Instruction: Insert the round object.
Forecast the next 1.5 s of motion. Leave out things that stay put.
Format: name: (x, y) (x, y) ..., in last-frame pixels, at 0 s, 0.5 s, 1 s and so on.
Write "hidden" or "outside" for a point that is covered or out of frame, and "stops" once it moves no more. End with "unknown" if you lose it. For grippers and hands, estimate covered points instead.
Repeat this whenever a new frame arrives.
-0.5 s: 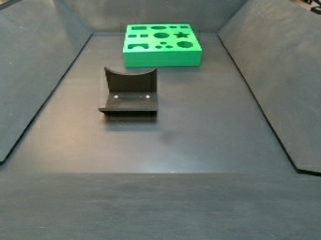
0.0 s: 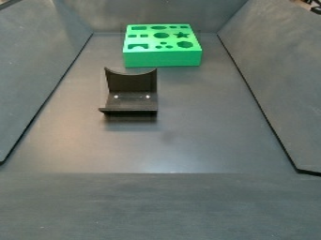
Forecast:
purple cylinder: hidden (167, 5) (164, 14) (161, 23)

